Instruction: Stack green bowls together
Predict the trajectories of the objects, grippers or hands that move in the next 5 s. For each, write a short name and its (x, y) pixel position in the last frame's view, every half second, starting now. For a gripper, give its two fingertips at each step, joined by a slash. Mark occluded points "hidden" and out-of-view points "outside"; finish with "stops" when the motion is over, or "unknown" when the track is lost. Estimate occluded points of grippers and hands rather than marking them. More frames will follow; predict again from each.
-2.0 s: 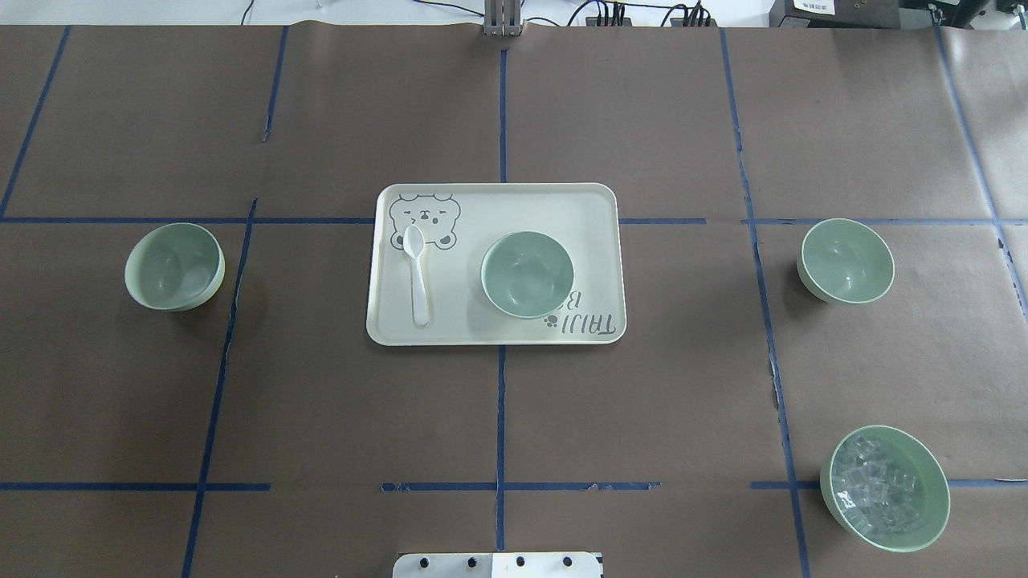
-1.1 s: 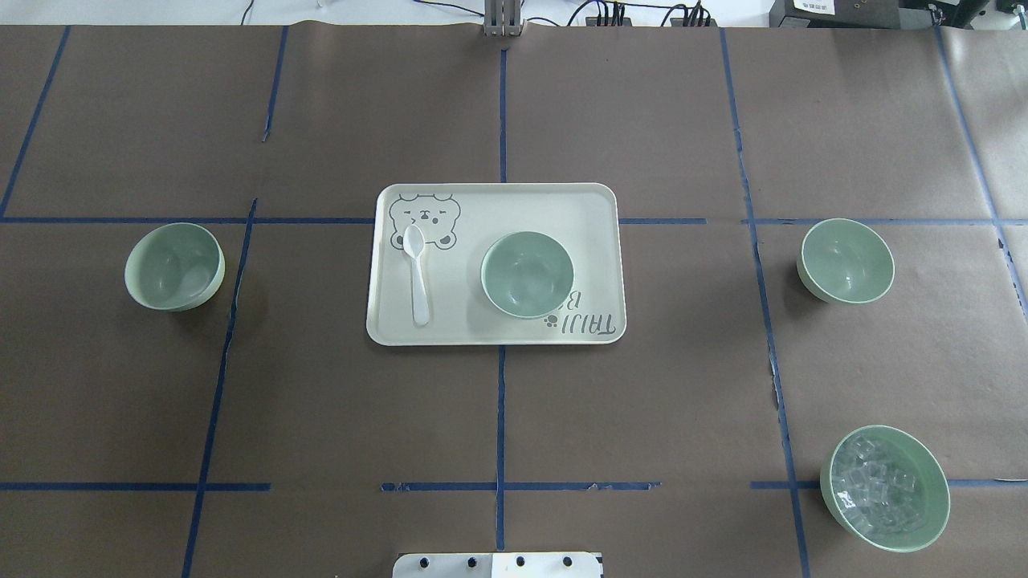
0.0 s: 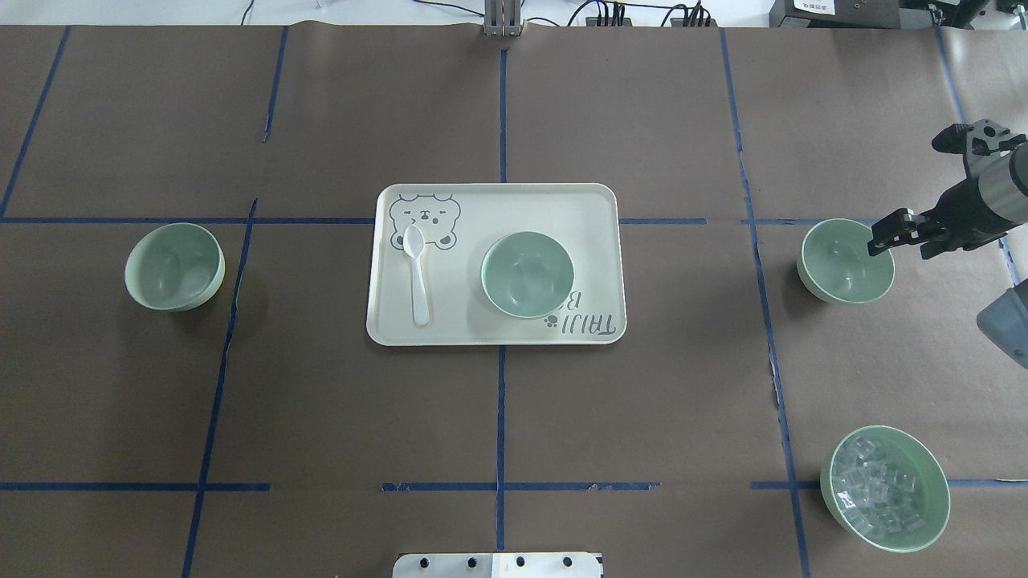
empty green bowl: (845, 262) (838, 257) (832, 253) (787, 226) (672, 216) (527, 243) (521, 259) (524, 263) stops
robot's left gripper: outside outside outside outside outside outside outside outside outside (1, 212)/(56, 226) (101, 258)/(152, 264)
robot's right gripper: (870, 250)/(923, 253) (858, 260)/(903, 262) (860, 260)/(872, 260) (847, 238)/(851, 239) (682, 226)/(685, 227) (571, 263)/(574, 265) (565, 276)/(568, 278) (564, 276)/(567, 277) (549, 267)/(579, 279) (594, 210)/(650, 238) (691, 194)/(748, 219)

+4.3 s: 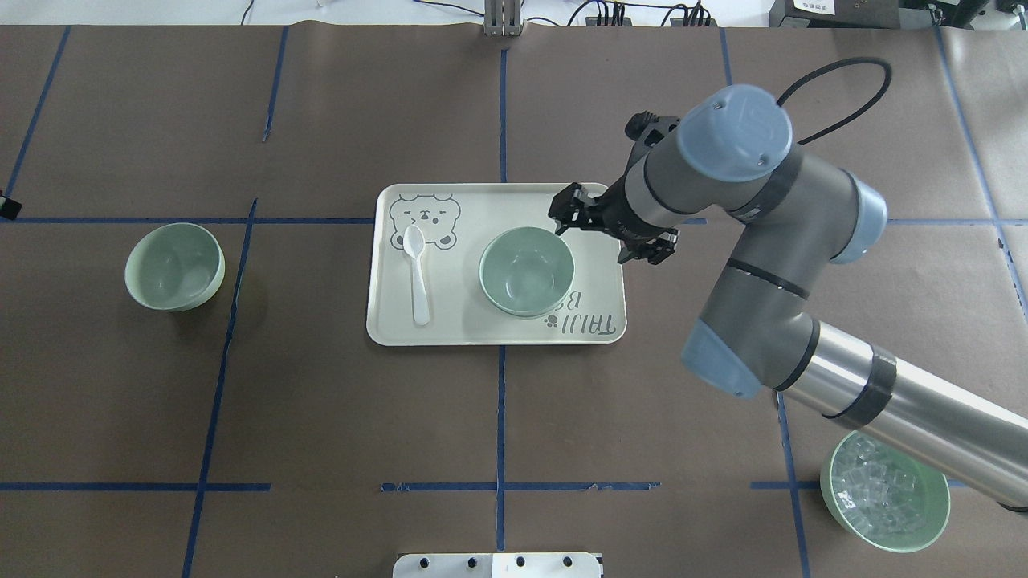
empty green bowl: (175, 267) (175, 267) (175, 267) (175, 267) (193, 262) (351, 224) (483, 235) (532, 245) (529, 251) (524, 263) (524, 263)
robot's left gripper: outside/(12, 213) (89, 255)/(141, 261) (108, 261)/(157, 266) (125, 273)/(160, 276) (156, 266)/(158, 266) (302, 224)/(305, 224) (457, 255)/(460, 254) (489, 263)/(492, 262) (484, 268)/(488, 268) (464, 268)/(500, 260) (375, 252)/(435, 245)
robot's right gripper: (564, 232)/(615, 255) (675, 192)/(732, 219) (699, 197)/(756, 220) (700, 197)/(758, 221) (704, 199)/(761, 222) (724, 192)/(782, 217) (759, 191)/(817, 212) (760, 191)/(818, 212) (760, 190)/(818, 210) (761, 189)/(819, 210) (806, 179)/(865, 198)

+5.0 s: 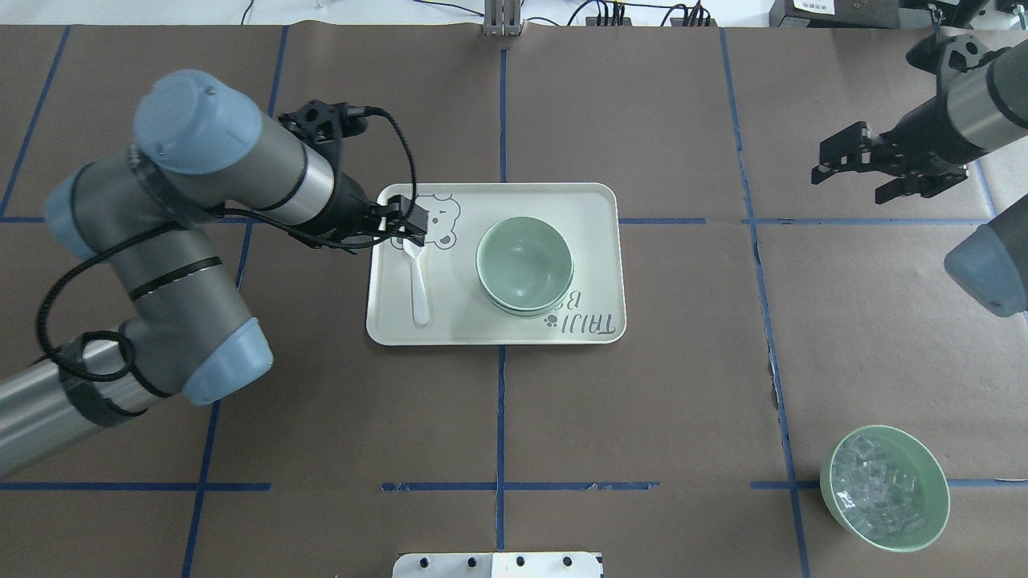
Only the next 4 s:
robot's left gripper: (366, 250)/(426, 243) (171, 203)/(229, 217) outside outside outside outside outside outside outside
robot's right gripper: (814, 178)/(872, 197) (961, 162)/(1020, 163) outside outside outside outside stops

